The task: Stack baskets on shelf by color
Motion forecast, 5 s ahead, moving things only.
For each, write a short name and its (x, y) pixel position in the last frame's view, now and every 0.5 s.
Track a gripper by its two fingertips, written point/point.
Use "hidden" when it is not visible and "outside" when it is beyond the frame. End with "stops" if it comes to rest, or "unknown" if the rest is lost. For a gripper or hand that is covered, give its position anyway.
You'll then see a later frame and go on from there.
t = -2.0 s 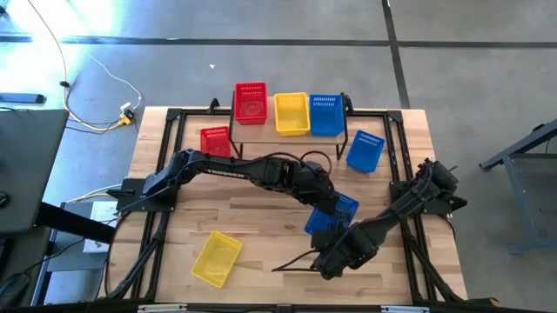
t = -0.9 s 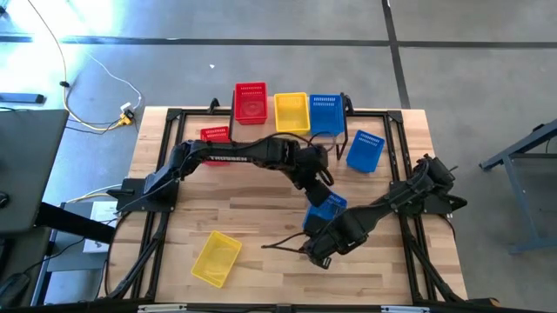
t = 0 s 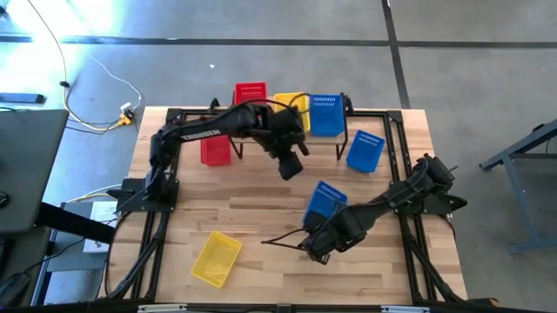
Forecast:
blue plastic basket: (325, 203) (317, 178) (319, 139) (327, 100) (330, 96) (327, 103) (328, 103) (329, 105) (331, 103) (326, 108) (327, 111)
robot's left gripper: (294, 159)/(296, 164) (270, 144)/(272, 151) (256, 131)/(259, 137) (250, 126)/(253, 131) stops
robot's right gripper: (320, 231)/(320, 231) (313, 207)/(313, 207) (318, 164)/(318, 164) (330, 130)/(330, 130) (334, 123)/(334, 123) (332, 128)/(332, 128) (332, 129)/(332, 129) (334, 129)/(334, 129) (335, 126)/(335, 126) stops

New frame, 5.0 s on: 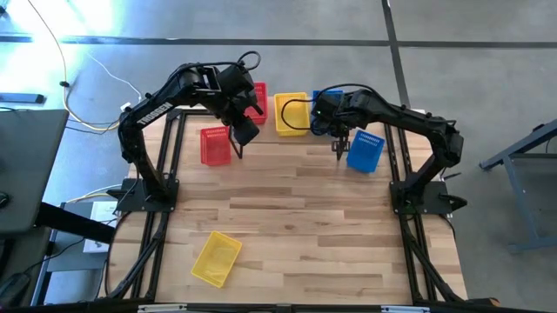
robot's left gripper: (248, 126)/(251, 131) (248, 126)/(252, 131) (247, 134)/(249, 140) (231, 141)/(233, 148) (215, 157)/(217, 164) (221, 165)/(223, 172) (227, 162)/(229, 168) (219, 161)/(221, 167) (216, 159)/(216, 165) stops
robot's right gripper: (335, 128)/(335, 124) (334, 121)/(334, 116) (337, 116)/(338, 111) (339, 118)/(340, 113) (339, 118)/(340, 113) (336, 116)/(338, 112) stops

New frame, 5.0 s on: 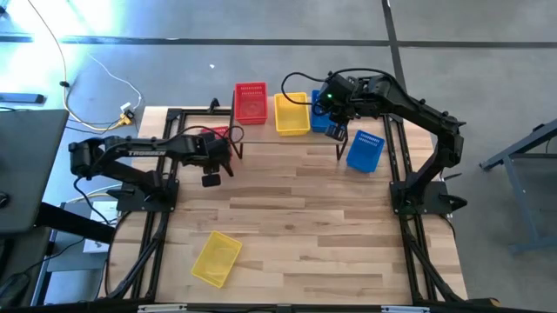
red plastic basket: (215, 146) (215, 146) (215, 147) (207, 126) (198, 105) (205, 90) (235, 83) (246, 90) (248, 96) stops
robot's left gripper: (215, 159)/(216, 164) (214, 161)/(215, 166) (214, 165)/(214, 166) (208, 163)/(208, 163) (203, 139)/(203, 139) (210, 104)/(210, 104) (234, 104)/(234, 104) (242, 113)/(242, 113) (245, 115)/(245, 115) (245, 115)/(245, 117) (246, 103)/(247, 110)

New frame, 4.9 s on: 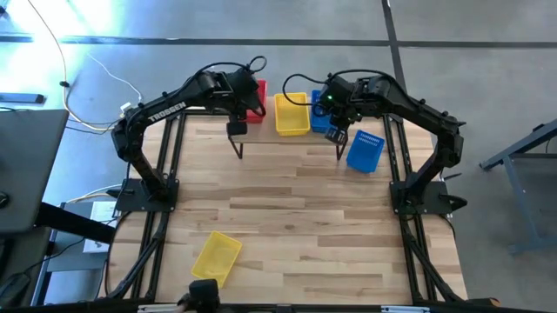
robot's left gripper: (244, 105)/(244, 113) (251, 115)/(253, 123) (242, 144)/(243, 151) (232, 158)/(232, 165) (232, 159)/(232, 166) (231, 161)/(231, 168) (233, 161)/(232, 168) stops
robot's right gripper: (333, 121)/(335, 117) (331, 131)/(333, 127) (333, 141)/(335, 137) (330, 155)/(332, 151) (329, 167)/(331, 163) (337, 173)/(340, 169) (361, 172)/(364, 168) (366, 178)/(369, 171) (357, 172)/(359, 164) stops

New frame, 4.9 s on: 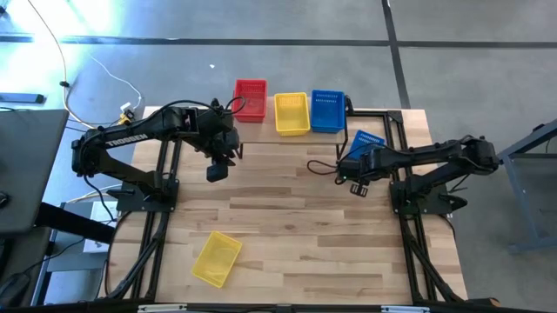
blue plastic basket: (366, 151) (366, 151) (366, 151) (366, 151) (366, 151) (368, 155) (375, 159) (375, 153) (366, 136) (350, 108) (334, 80)
robot's right gripper: (359, 173)/(362, 166) (359, 173)/(362, 166) (359, 171)/(362, 164) (357, 174)/(360, 167) (358, 167)/(359, 166) (359, 167)/(359, 167) (366, 170)/(366, 170) (361, 164)/(361, 164) (351, 150)/(351, 150) (350, 107)/(350, 107) (336, 95)/(336, 95)

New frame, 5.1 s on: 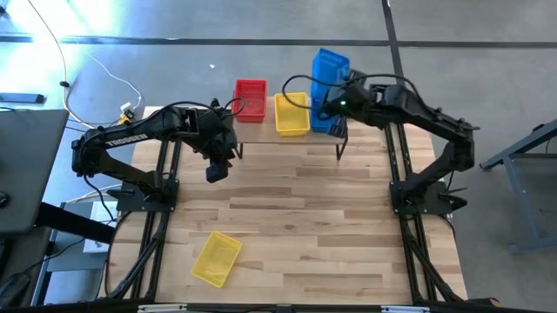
blue plastic basket: (331, 74) (328, 94) (330, 99) (331, 99) (329, 104) stops
robot's left gripper: (231, 159)/(232, 166) (230, 157)/(231, 164) (230, 156)/(231, 163) (230, 156)/(231, 163) (230, 156)/(231, 163) (230, 156)/(231, 163) (229, 158)/(231, 164) (218, 174)/(221, 180) (209, 199)/(214, 205) (202, 229)/(208, 233) (202, 241)/(208, 243)
robot's right gripper: (332, 99)/(332, 99) (329, 116)/(329, 116) (331, 121)/(331, 121) (331, 120)/(331, 120) (332, 119)/(333, 117) (330, 126)/(332, 120) (325, 139)/(327, 133) (310, 158)/(313, 153) (310, 163)/(312, 157) stops

